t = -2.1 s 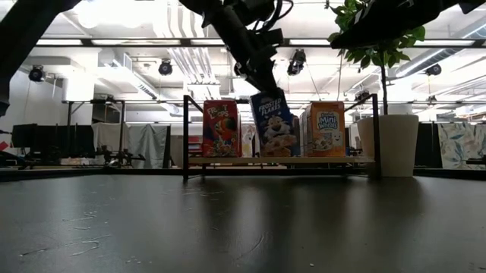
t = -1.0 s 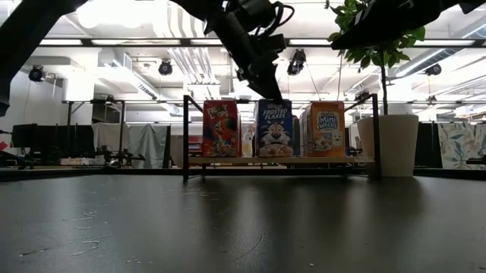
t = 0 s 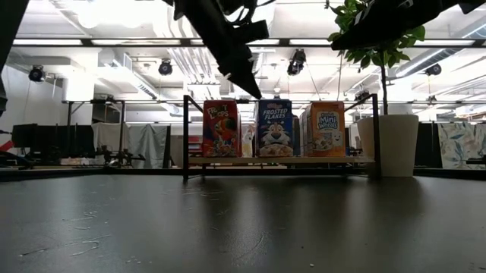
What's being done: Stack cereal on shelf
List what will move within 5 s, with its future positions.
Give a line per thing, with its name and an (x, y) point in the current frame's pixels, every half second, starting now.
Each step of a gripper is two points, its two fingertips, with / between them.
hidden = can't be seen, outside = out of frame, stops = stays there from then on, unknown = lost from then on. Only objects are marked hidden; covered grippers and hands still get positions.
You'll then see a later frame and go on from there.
left gripper: (260, 99)/(261, 96) (258, 95)/(259, 92) (256, 90)/(257, 88) (254, 86)/(255, 84) (256, 96)/(258, 93) (258, 105)/(260, 103) (259, 106)/(261, 103) (254, 104)/(256, 101) (257, 105)/(259, 103) (262, 107)/(263, 105) (266, 110)/(268, 107)

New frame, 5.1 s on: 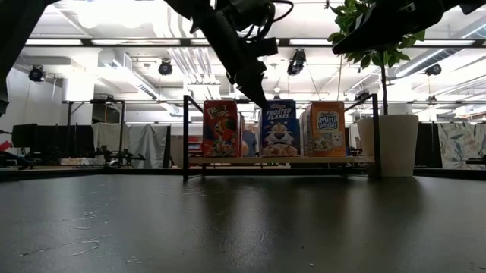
left gripper: (267, 110)/(269, 108) (268, 73)/(269, 71) (255, 28)/(257, 24) (242, 10)/(243, 7) (234, 4)/(235, 2) (229, 9)/(230, 6) (225, 17)/(226, 12) (217, 19)/(218, 14) stops
right gripper: (334, 54)/(332, 49) (332, 57)/(330, 52) (323, 39)/(321, 34) (300, 23)/(298, 18) (272, 17)/(269, 13) (265, 49)/(262, 45) (264, 89)/(261, 87) (263, 107)/(261, 104) (262, 110)/(260, 107) (263, 108)/(261, 105) (269, 103)/(266, 101)

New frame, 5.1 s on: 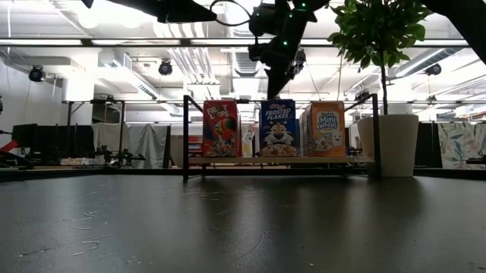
right gripper: (270, 102)/(267, 100) (275, 102)/(273, 100) (276, 102)/(273, 100) (280, 103)/(278, 101) (285, 104)/(282, 102) (289, 105)/(286, 103) (277, 104)/(274, 102) (264, 103)/(262, 101) (260, 108)/(258, 105) (259, 109)/(256, 106) (266, 67)/(264, 64)

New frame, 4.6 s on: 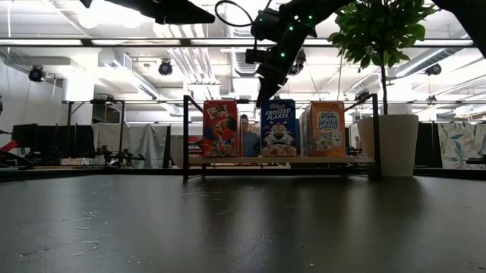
left gripper: (213, 22)/(215, 17) (213, 26)/(213, 21) (232, 51)/(232, 47) (251, 76)/(251, 72) (265, 95)/(266, 92) (259, 85)/(260, 82) (239, 58)/(240, 54) (233, 56)/(235, 52) (227, 54)/(229, 49) stops
right gripper: (259, 108)/(256, 106) (268, 57)/(266, 54) (282, 57)/(280, 54) (295, 58)/(293, 54) (305, 57)/(303, 53) (295, 51)/(293, 48) (271, 63)/(269, 59) (269, 78)/(267, 75) (266, 94)/(264, 91) (266, 104)/(263, 102) (267, 105)/(265, 102)

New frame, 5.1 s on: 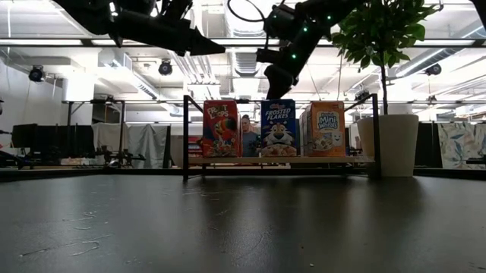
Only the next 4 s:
left gripper: (224, 52)/(226, 49) (224, 53)/(226, 49) (224, 53)/(226, 49) (224, 53)/(226, 49) (224, 53)/(226, 49) (216, 49)/(217, 45) (167, 40)/(169, 34) (138, 41)/(139, 35) (132, 49)/(132, 43)
right gripper: (267, 105)/(265, 102) (270, 84)/(268, 81) (274, 95)/(272, 92) (276, 102)/(273, 99) (276, 102)/(273, 99) (280, 79)/(278, 77) (305, 48)/(302, 44) (338, 47)/(336, 42) (358, 59)/(356, 54)

